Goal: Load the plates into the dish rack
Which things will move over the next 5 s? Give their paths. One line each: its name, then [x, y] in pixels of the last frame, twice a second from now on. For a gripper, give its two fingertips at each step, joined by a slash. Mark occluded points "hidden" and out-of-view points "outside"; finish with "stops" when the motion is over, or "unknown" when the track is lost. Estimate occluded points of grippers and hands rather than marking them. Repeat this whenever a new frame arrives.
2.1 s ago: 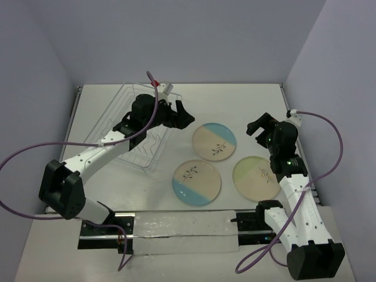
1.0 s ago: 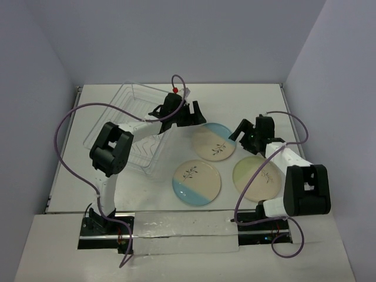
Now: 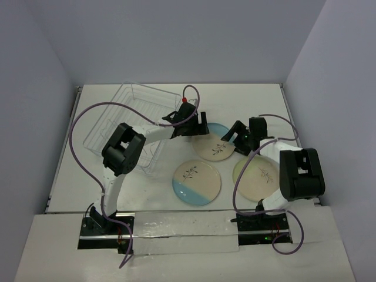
blue and cream plate: [214, 142] [213, 137] [213, 132] [215, 132] [218, 130] [221, 127] [212, 127] [206, 127] [204, 126] [189, 122] [156, 114]
robot's left gripper: [194, 134]/[208, 132] [193, 132]/[208, 130] [193, 132]/[207, 129] [195, 132]/[209, 130] [196, 136]/[210, 134] [192, 116]/[209, 115] [179, 119]/[192, 122] [194, 131]/[195, 133] [192, 129]/[193, 130] [180, 121]/[181, 122] [150, 108]/[152, 109]
robot's right gripper: [222, 139]/[234, 149] [221, 136]/[232, 145] [223, 123]/[230, 130] [217, 132]/[219, 135] [220, 133]/[222, 135] [229, 125]/[231, 126] [218, 125]/[219, 125] [216, 124]/[216, 123] [214, 119]/[215, 118] [211, 111]/[216, 111] [221, 104]/[228, 106]

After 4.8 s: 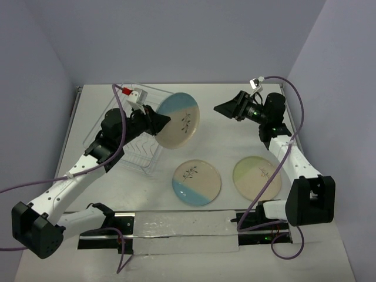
blue and cream plate: [177, 120] [133, 108] [105, 102] [102, 106] [103, 111] [104, 113] [104, 116] [105, 120] [104, 123] stops
robot's left gripper: [168, 116]/[169, 117] [126, 97]/[129, 97] [96, 95]/[99, 96] [99, 100]/[101, 102] [99, 104]/[102, 106] [100, 107]/[103, 108] [102, 110]/[105, 111] [101, 113]/[104, 114] [101, 114]/[105, 115] [91, 107]/[109, 114] [70, 81]/[94, 84]
robot's right gripper: [215, 107]/[221, 109] [228, 102]/[235, 105] [234, 105]/[241, 108] [234, 108]/[242, 109] [235, 110]/[243, 113] [236, 110]/[244, 113] stops

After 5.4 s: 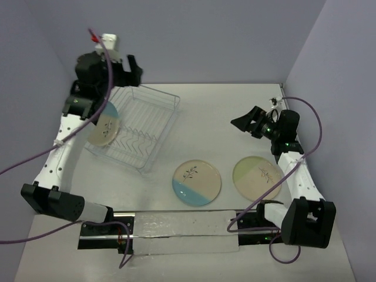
blue and cream plate: [197, 183] [197, 183] [197, 183] [196, 183] [195, 183] [194, 183] [196, 182] [195, 181] [195, 178] [198, 175] [206, 169]
robot's left gripper: [120, 67]/[142, 70] [187, 124]/[205, 131] [177, 161]/[193, 162] [177, 175]/[193, 175] [179, 174]/[194, 175] [164, 170]/[182, 172] [173, 175]/[173, 175] [174, 175]/[174, 175] [174, 176]/[174, 176] [185, 175]/[185, 175] [186, 173]/[186, 173]
robot's right gripper: [232, 121]/[242, 126] [217, 158]/[230, 163] [215, 164]/[228, 169] [209, 173]/[221, 179] [205, 175]/[217, 181] [204, 175]/[217, 181] [205, 175]/[218, 181] [207, 176]/[218, 180] [207, 170]/[215, 173] [205, 166]/[210, 169] [209, 167]/[211, 168]

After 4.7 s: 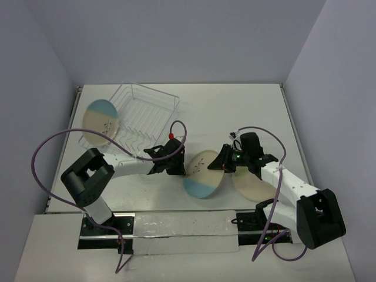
blue and cream plate: [204, 174] [209, 165] [224, 133] [213, 113] [208, 109] [205, 111] [192, 115] [177, 113] [136, 93] [109, 93] [108, 107]
robot's left gripper: [185, 174]/[185, 174] [186, 166]/[187, 166] [181, 99]/[199, 101] [180, 101]/[193, 107] [191, 110]/[196, 117] [193, 117]/[193, 118] [186, 109]/[187, 110] [171, 105]/[173, 105] [133, 85]/[136, 86] [104, 88]/[107, 88] [104, 99]/[106, 100]
robot's right gripper: [207, 167]/[209, 168] [212, 161]/[215, 161] [230, 130]/[232, 131] [221, 109]/[222, 110] [217, 105]/[218, 105] [214, 107]/[215, 107] [211, 105]/[214, 104] [213, 102]/[219, 103] [221, 100]/[228, 101] [227, 98]/[233, 100] [230, 99]/[237, 102]

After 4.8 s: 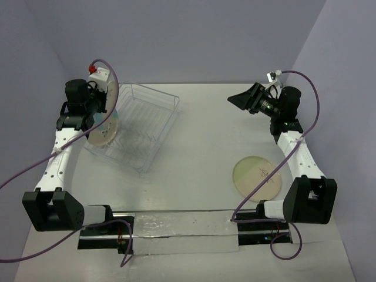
blue and cream plate: [106, 104] [110, 111] [113, 117] [115, 121] [116, 125] [115, 125] stops
robot's left gripper: [102, 97]/[105, 98] [105, 103]/[108, 103] [109, 107]/[111, 107] [110, 114]/[113, 115] [112, 116]/[115, 116] [111, 115]/[121, 116] [98, 104]/[118, 105] [101, 87]/[123, 89] [161, 95]/[178, 101] [176, 106]/[190, 113] [180, 109]/[194, 116]
robot's right gripper: [229, 98]/[236, 100] [231, 99]/[238, 102] [232, 100]/[238, 103] [232, 101]/[238, 104] [232, 101]/[239, 104] [231, 103]/[238, 106] [231, 104]/[238, 107] [234, 104]/[243, 109] [255, 134]/[264, 148] [279, 158]/[286, 176] [283, 170]/[290, 188]

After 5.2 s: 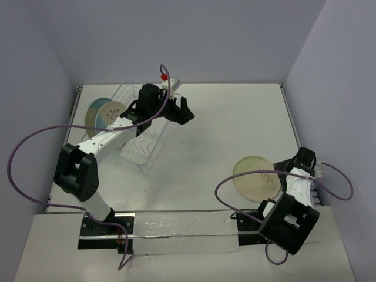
green and cream plate: [257, 179] [242, 171] [229, 164] [224, 162] [224, 162] [224, 162] [226, 163] [226, 163] [225, 163] stops
robot's left gripper: [180, 109]/[194, 116] [193, 119]/[205, 127] [205, 143]/[214, 148] [206, 150]/[210, 151] [202, 145]/[209, 148] [198, 145]/[203, 148] [199, 147]/[205, 149] [200, 149]/[208, 153] [208, 150]/[211, 153] [205, 147]/[212, 151] [198, 139]/[213, 148]
robot's right gripper: [277, 171]/[283, 189] [256, 164]/[265, 178] [245, 160]/[252, 169] [240, 157]/[248, 166] stops

